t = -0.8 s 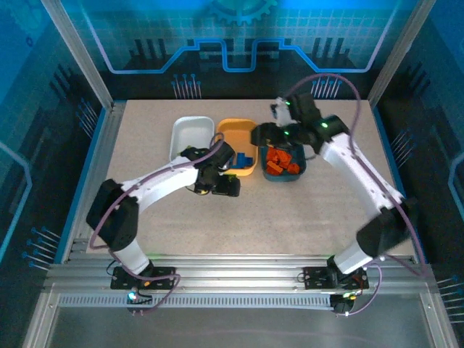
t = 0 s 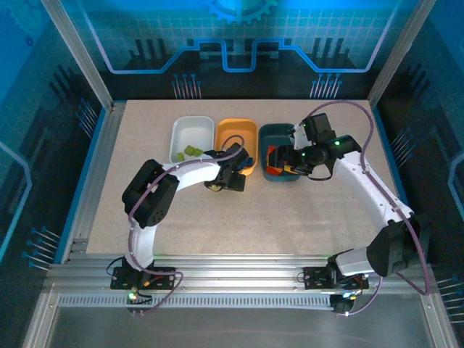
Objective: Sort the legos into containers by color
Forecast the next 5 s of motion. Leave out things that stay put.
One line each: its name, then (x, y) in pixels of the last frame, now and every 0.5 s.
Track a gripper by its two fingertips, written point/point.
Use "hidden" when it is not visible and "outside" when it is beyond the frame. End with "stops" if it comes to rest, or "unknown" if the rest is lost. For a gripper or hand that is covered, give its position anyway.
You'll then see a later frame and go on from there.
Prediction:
lime green lego brick: hidden (228, 180) (226, 181) hidden (196, 139) stops
robot's left gripper: (215, 183)/(237, 186) (217, 177)/(235, 179) (218, 179)/(233, 181) (197, 151)/(213, 149) (188, 140)/(203, 138) (187, 139)/(202, 137) (185, 142)/(207, 138) (169, 138)/(193, 131) (147, 165)/(173, 163) (147, 164)/(172, 162) (154, 163)/(176, 163)
robot's right gripper: (270, 163)/(285, 168) (268, 164)/(283, 169) (265, 165)/(280, 169) (267, 170)/(281, 175) (281, 167)/(298, 171) (294, 174)/(315, 170) (299, 181)/(324, 173) (304, 180)/(329, 177) (298, 166)/(321, 163) (298, 162)/(321, 157) (296, 165)/(318, 159)

